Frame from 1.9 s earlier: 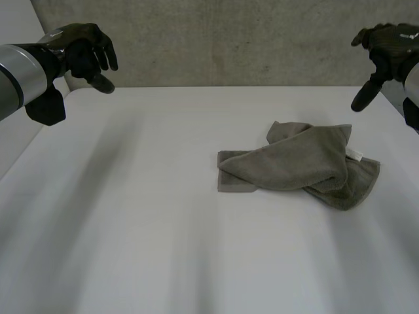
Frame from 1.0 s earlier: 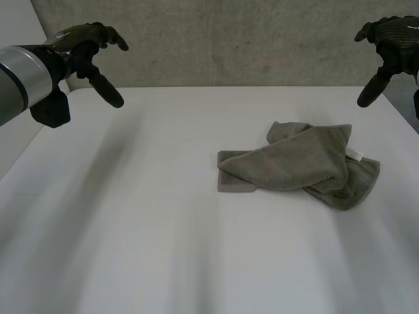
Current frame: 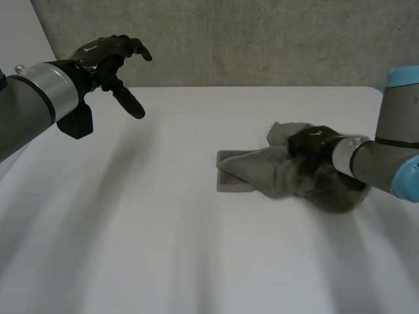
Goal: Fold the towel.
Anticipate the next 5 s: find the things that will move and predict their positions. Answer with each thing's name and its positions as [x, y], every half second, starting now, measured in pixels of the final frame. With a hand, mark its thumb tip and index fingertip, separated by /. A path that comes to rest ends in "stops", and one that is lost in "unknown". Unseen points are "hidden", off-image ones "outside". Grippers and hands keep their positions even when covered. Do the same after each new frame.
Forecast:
gray towel: [298, 167] [264, 199] [238, 225] [238, 226] [230, 196] [221, 158] [213, 80] [197, 144] [209, 160] [219, 158] [214, 167]
left hand: [141, 115]/[150, 60] [140, 148]/[155, 98] [142, 181]/[160, 137] [153, 210]/[170, 181] [157, 167]/[170, 144] [159, 105]/[166, 87] [151, 79]/[161, 57] [155, 161]/[166, 141] [145, 186]/[156, 167] [113, 162]/[122, 145] [104, 162]/[112, 145]
right hand: [302, 171]/[291, 153] [287, 183]/[268, 152] [274, 198]/[251, 158] [275, 229]/[254, 189] [274, 179]/[256, 146] [272, 109]/[258, 85] [296, 67]/[274, 42] [299, 159]/[277, 134] [327, 173]/[315, 152] [340, 166]/[331, 146] [335, 182]/[321, 160]

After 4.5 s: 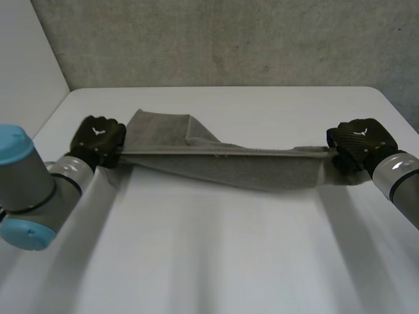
gray towel: [219, 158] [214, 167] [209, 175] [204, 179] [198, 178] [194, 176] [200, 171] [187, 132] [186, 192] [182, 194] [174, 173]
left hand: [113, 162]/[122, 145] [104, 162]/[112, 145] [94, 163]/[103, 146] [86, 160]/[95, 142] [80, 150]/[89, 131] [75, 142]/[83, 122] [73, 138]/[81, 118] [66, 102]/[74, 79] [99, 158]/[108, 143] [94, 157]/[103, 142] [82, 127]/[90, 109]
right hand: [340, 166]/[331, 146] [335, 182]/[321, 160] [330, 198]/[310, 175] [313, 206]/[293, 183] [278, 203]/[263, 181] [251, 195]/[239, 176] [259, 170]/[242, 151] [300, 97]/[287, 80] [297, 191]/[282, 176] [294, 218]/[280, 186] [305, 164]/[291, 147]

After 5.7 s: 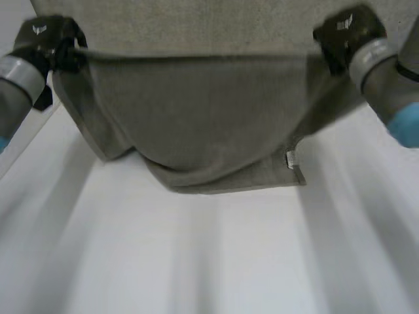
gray towel: [203, 116] [212, 77] [203, 150] [208, 142] [218, 121] [210, 111] [205, 51] [213, 135] [220, 146] [220, 163] [216, 170]
left hand: [79, 64]/[84, 48] outside [91, 142]/[98, 126] [77, 127]/[84, 107] [64, 88]/[71, 65] [73, 59]/[79, 43] [51, 27]/[58, 20] [83, 136]/[91, 119] [68, 116]/[76, 94] [103, 136]/[112, 118] [104, 154]/[111, 112]
right hand: [336, 71]/[321, 47] outside [302, 185]/[285, 165] [333, 160]/[318, 141] [371, 84]/[357, 63] [352, 63]/[339, 43] [356, 32]/[345, 20] [349, 136]/[336, 120] [374, 124]/[361, 106] [341, 136]/[328, 114] [337, 155]/[320, 111]

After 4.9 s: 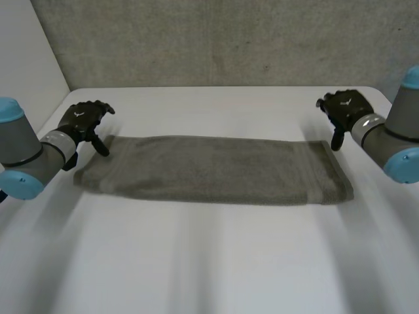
gray towel: [216, 170] [216, 170] [227, 171] [269, 176] [255, 178] [240, 180] [229, 182] [230, 183] [231, 184] [234, 184] [229, 183]
left hand: [107, 154]/[113, 113] [98, 159]/[104, 112] [102, 171]/[107, 122] [106, 174]/[112, 124] [122, 183]/[132, 132] [138, 191]/[152, 140] [150, 197]/[166, 145] [142, 189]/[157, 136] [134, 181]/[147, 126] [138, 184]/[152, 132] [139, 183]/[151, 132]
right hand: [335, 148]/[318, 105] [343, 182]/[326, 137] [352, 194]/[341, 170] [407, 177]/[398, 151] [369, 190]/[358, 158] [331, 203]/[318, 165] [295, 211]/[279, 168] [266, 198]/[249, 157] [238, 186]/[218, 145] [303, 198]/[289, 167] [263, 200]/[253, 178]

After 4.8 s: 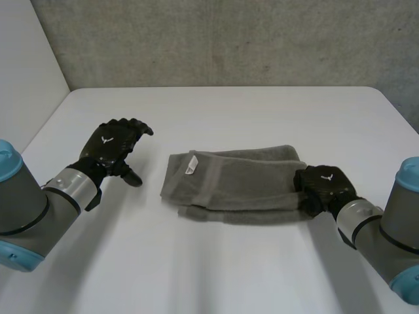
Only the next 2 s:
gray towel: [238, 185] [216, 181] [213, 182] [209, 184] [206, 185]
left hand: [139, 183]/[152, 133] [137, 182]/[149, 130] [153, 191]/[164, 140] [168, 199]/[179, 151] [183, 208]/[193, 162]
right hand: [306, 208]/[297, 187] [200, 188]/[187, 166] [210, 194]/[199, 164] [221, 200]/[211, 162] [232, 207]/[223, 160]

